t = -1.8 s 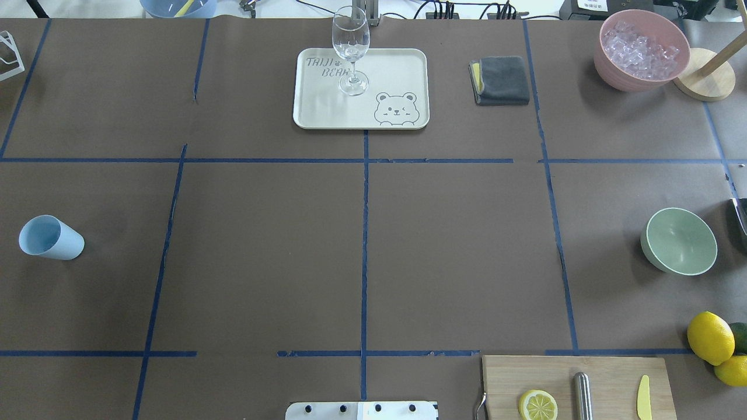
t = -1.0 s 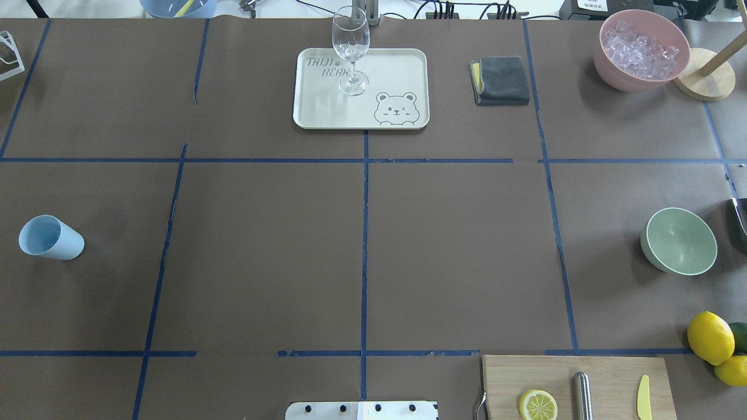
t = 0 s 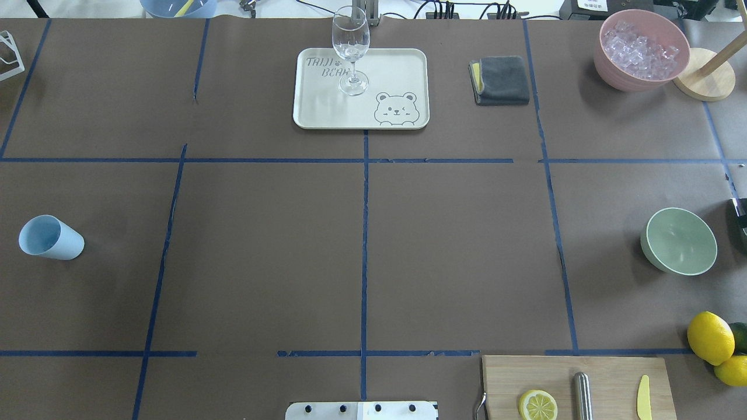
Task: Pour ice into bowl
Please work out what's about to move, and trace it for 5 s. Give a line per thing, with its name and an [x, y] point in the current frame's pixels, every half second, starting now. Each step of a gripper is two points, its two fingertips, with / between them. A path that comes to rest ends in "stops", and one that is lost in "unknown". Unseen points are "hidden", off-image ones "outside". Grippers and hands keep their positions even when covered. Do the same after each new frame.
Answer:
green bowl: [679, 241] [679, 241] [679, 241] [670, 240] [621, 224] [511, 220] [393, 246] [343, 257] [309, 261] [302, 262] [301, 264]
robot's left gripper: outside outside outside outside outside outside outside outside/[4, 181] outside/[3, 180] outside/[1, 184] outside/[21, 189]
robot's right gripper: [740, 222]/outside [699, 237]/[739, 238] [685, 248]/[724, 248] [681, 242]/[693, 242] [657, 232]/[659, 232] [535, 230]/[537, 231] [415, 262]/[417, 263] [360, 275]/[363, 276] [337, 275]/[340, 276] [326, 272]/[333, 275] [313, 237]/[350, 255]

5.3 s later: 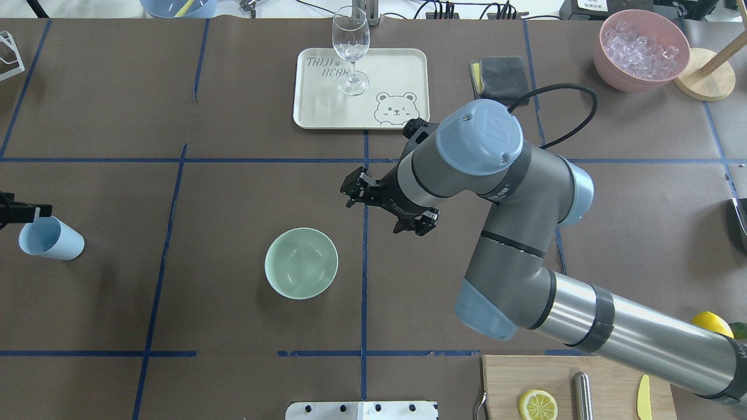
light blue cup: [51, 238] [51, 238] [51, 238] [51, 238] [51, 238] [53, 238] [56, 237] [56, 237] [56, 237] [61, 225] [80, 210]
robot's left gripper: [12, 199]/[47, 210] outside/[14, 225] outside/[37, 236] [2, 244]/[49, 251] [13, 255]/[61, 259] [28, 248]/[75, 251] [44, 246]/[90, 248] [37, 239]/[83, 239] [47, 234]/[91, 233] [52, 224]/[85, 222] [74, 199]/[110, 203]
robot's right gripper: [347, 205]/[390, 228] [373, 196]/[416, 218] [374, 195]/[417, 216] [374, 195]/[417, 216] stops

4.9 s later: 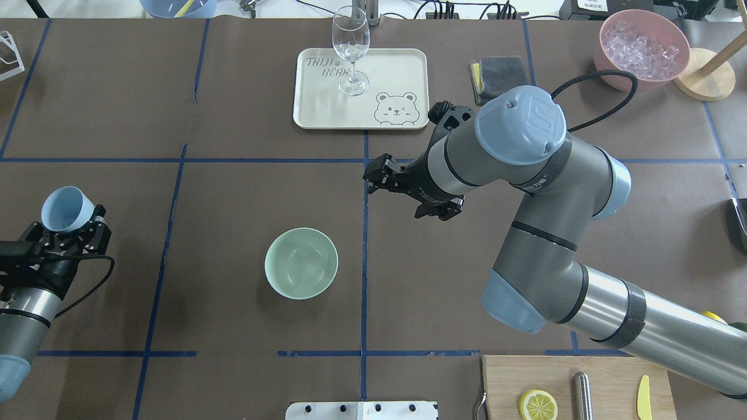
light blue cup: [70, 211] [123, 212] [202, 242] [232, 249] [256, 251] [254, 251] [251, 251] [255, 250] [255, 247] [246, 241] [233, 234]
small batch of ice cubes: hidden [124, 218] [201, 245] [228, 252] [252, 253] hidden hidden [292, 260] [299, 265] [303, 268] [305, 267]
robot's left gripper: [68, 205]/[102, 207] [116, 199]/[154, 212] [192, 223]/[225, 240] [227, 231]/[257, 249] [247, 227]/[268, 249] [251, 226]/[259, 249] [253, 226]/[253, 249] [258, 225]/[252, 247] [264, 221]/[253, 242] [261, 217]/[250, 238] [230, 213]/[239, 238]
robot's right gripper: [371, 190]/[414, 212] [381, 192]/[424, 214] [385, 192]/[427, 214] [384, 191]/[427, 213] [385, 192]/[428, 214] [385, 193]/[428, 215] [385, 192]/[428, 215] [392, 195]/[433, 218] [399, 200]/[440, 223] stops

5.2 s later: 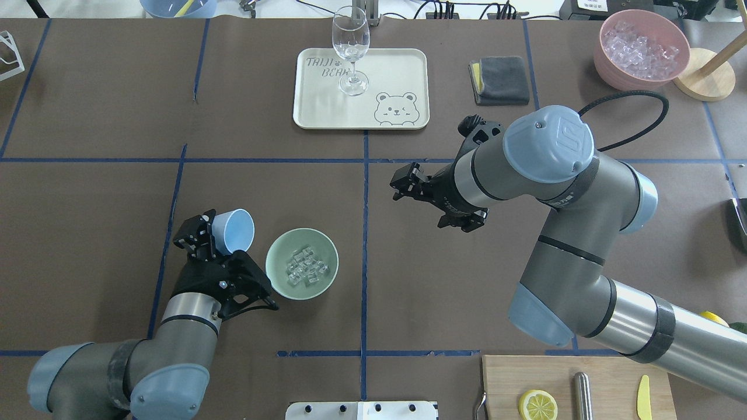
light blue cup: [229, 232] [186, 216] [143, 215] [106, 218] [70, 221] [46, 223] [55, 224] [55, 225] [54, 226] stops
robot's left gripper: [213, 212]/[233, 236] [168, 214]/[203, 225] [129, 216]/[168, 220] [94, 214]/[133, 212] [57, 219]/[88, 212] [45, 222]/[77, 217] [53, 222]/[85, 218] [52, 223]/[83, 219] [48, 223]/[82, 219] [37, 229]/[84, 228] [31, 250]/[79, 257]
robot's right gripper: [396, 197]/[437, 222] [396, 196]/[437, 221] [395, 196]/[436, 220] [393, 195]/[434, 220] [391, 196]/[432, 221] [384, 202]/[426, 226] stops

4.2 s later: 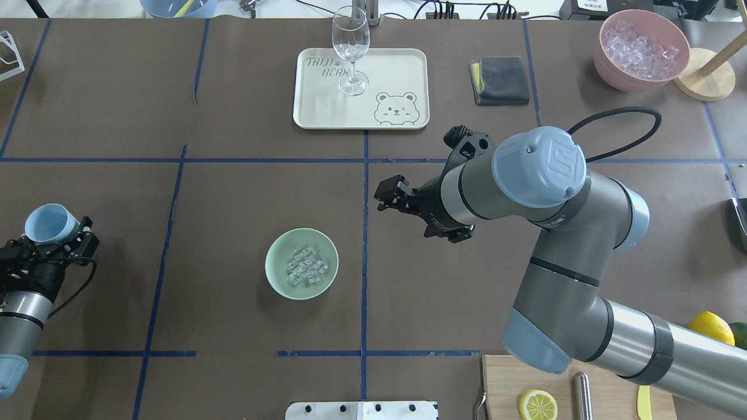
green bowl: [301, 264] [301, 264] [301, 264] [301, 264] [301, 264] [301, 264] [301, 264] [301, 264] [303, 263] [329, 256] [451, 222]
small batch of ice cubes: [306, 267] [306, 267] [306, 267] [306, 267] [306, 267] [306, 267] [306, 267] [306, 267] [305, 265] [326, 259] [441, 230]
robot's left gripper: [42, 223]/[87, 220] [30, 236]/[79, 239] [34, 257]/[81, 267] [27, 267]/[73, 283] [4, 270]/[45, 292] outside outside outside outside outside outside
robot's right gripper: [381, 207]/[423, 231] [381, 207]/[424, 231] [381, 206]/[424, 230] [383, 206]/[425, 230] [381, 208]/[424, 232] [365, 224]/[409, 247] [329, 248]/[372, 266] [315, 256]/[357, 271] [327, 270]/[343, 275] [357, 268]/[359, 268] [482, 227]/[484, 227]

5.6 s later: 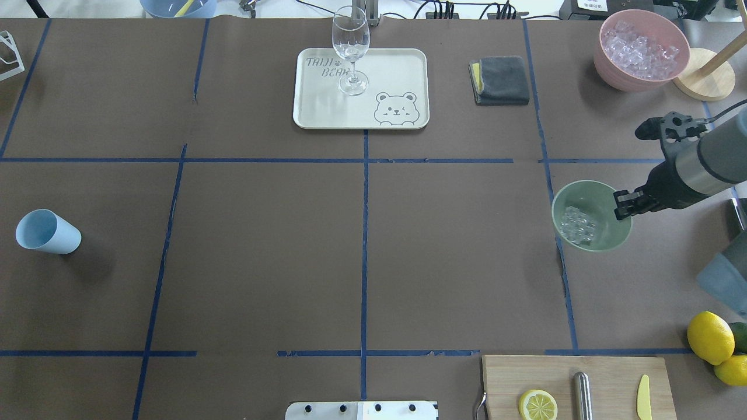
green bowl: [592, 216] [607, 221] [623, 226] [624, 230] [626, 232] stops
small batch of ice cubes: [579, 225] [595, 230] [610, 236] [611, 238] stops
robot's right gripper: [615, 215]/[617, 215] [651, 225]/[653, 225] [650, 227]/[651, 226] [643, 228]/[652, 227] [657, 204]/[695, 203] [733, 174]/outside outside stops

